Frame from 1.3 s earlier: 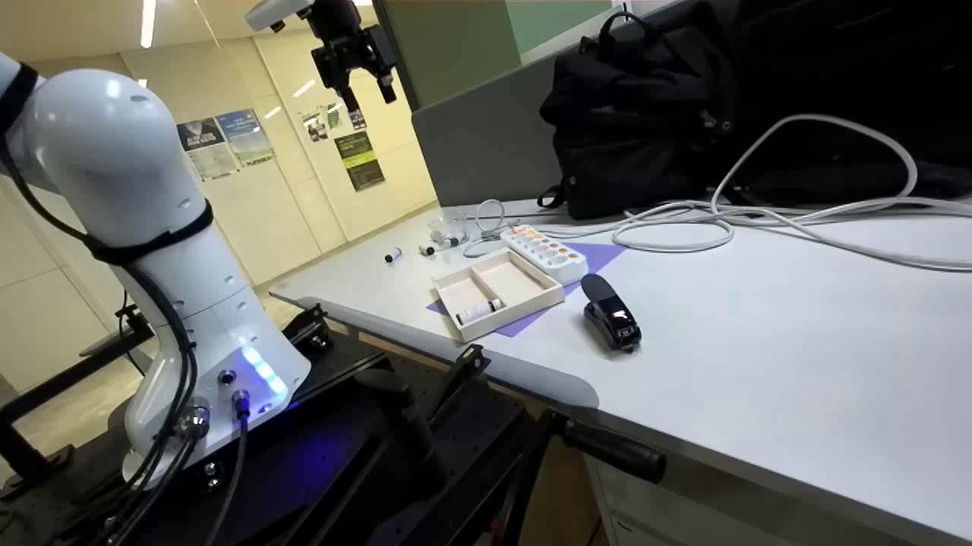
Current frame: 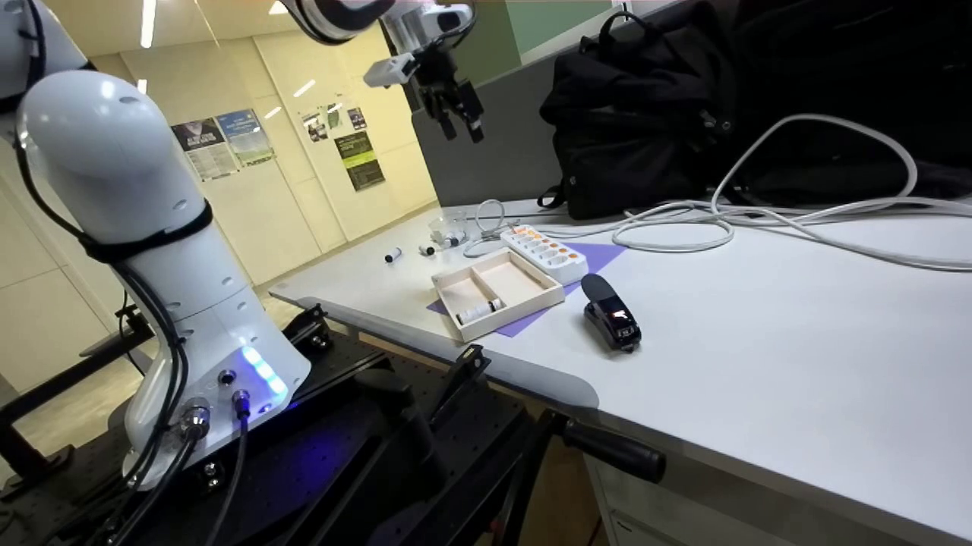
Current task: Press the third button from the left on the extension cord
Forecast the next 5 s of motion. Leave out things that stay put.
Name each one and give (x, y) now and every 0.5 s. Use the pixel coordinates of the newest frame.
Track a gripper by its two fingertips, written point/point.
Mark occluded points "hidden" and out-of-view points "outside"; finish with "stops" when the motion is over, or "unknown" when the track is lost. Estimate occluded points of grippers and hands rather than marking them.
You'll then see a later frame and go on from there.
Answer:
gripper: (480, 139)/(455, 138) (523, 170)/(499, 167) (528, 175)/(507, 172) (548, 214)/(542, 211) (550, 232)/(549, 232) (548, 227)/(548, 227) (544, 231)/(544, 231) stops

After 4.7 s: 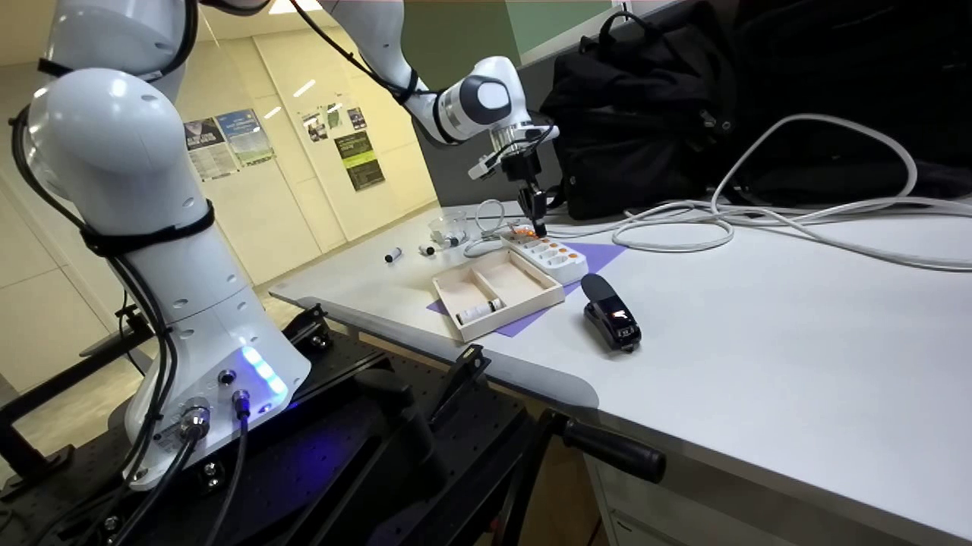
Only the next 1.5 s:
gripper: (542, 234)/(542, 234) (538, 233)/(538, 233) (534, 233)/(534, 233) (529, 175)/(526, 175)

